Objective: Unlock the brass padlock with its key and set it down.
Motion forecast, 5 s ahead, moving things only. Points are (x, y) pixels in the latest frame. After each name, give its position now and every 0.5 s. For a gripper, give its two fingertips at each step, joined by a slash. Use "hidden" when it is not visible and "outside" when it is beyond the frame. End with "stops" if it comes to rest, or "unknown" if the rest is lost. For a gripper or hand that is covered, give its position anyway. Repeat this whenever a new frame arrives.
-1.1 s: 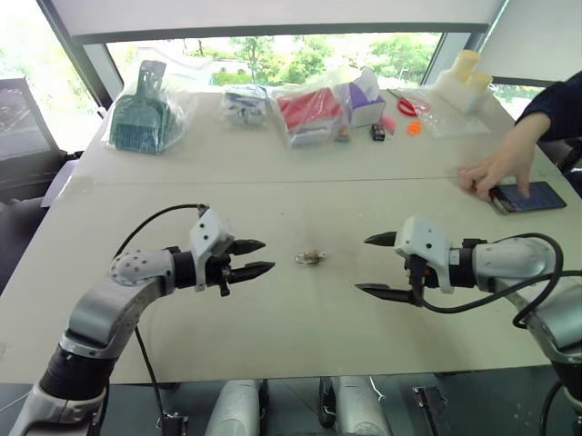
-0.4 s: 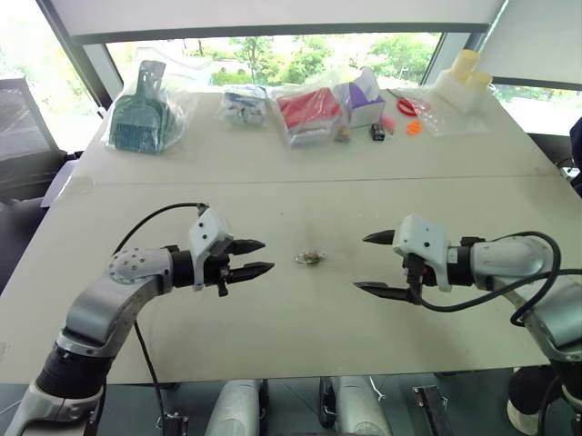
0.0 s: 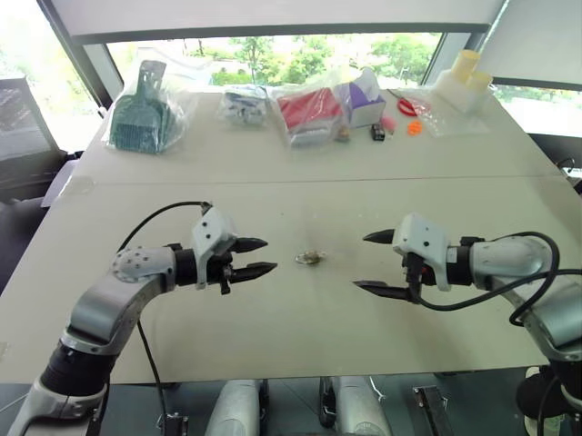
brass padlock: (307, 258) (307, 258) (307, 259) (305, 260) (305, 252) (304, 245) (303, 242) stops
small silver key: (322, 255) (322, 255) (321, 256) (320, 258) (321, 250) (319, 243) (316, 240) (315, 240) (317, 241) (318, 240) hidden
left gripper: (268, 243)/(277, 264) (293, 242)/(306, 280) (309, 247)/(317, 276) (312, 252)/(317, 268) (314, 245)/(318, 257) (313, 237)/(317, 250) (311, 234)/(315, 248) stops
right gripper: (362, 239)/(353, 282) (360, 240)/(348, 284) (357, 237)/(344, 281) (355, 229)/(340, 272) (339, 219)/(330, 260) (321, 225)/(318, 248) (315, 238)/(315, 242) (314, 239)/(314, 242) (315, 219)/(316, 241) (306, 216)/(312, 255) (305, 226)/(308, 249)

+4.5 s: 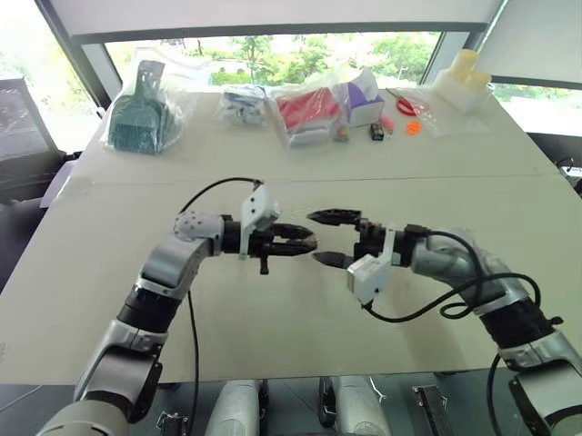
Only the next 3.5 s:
left gripper: (314, 233)/(317, 246) (312, 233)/(315, 246) (311, 232)/(312, 245) (305, 231)/(305, 244) (299, 232)/(298, 237) (292, 241)/(292, 244) (288, 242)/(288, 245) (277, 257)/(277, 260)
right gripper: (306, 216)/(312, 255) (305, 226)/(308, 249) (304, 236)/(305, 243) stops

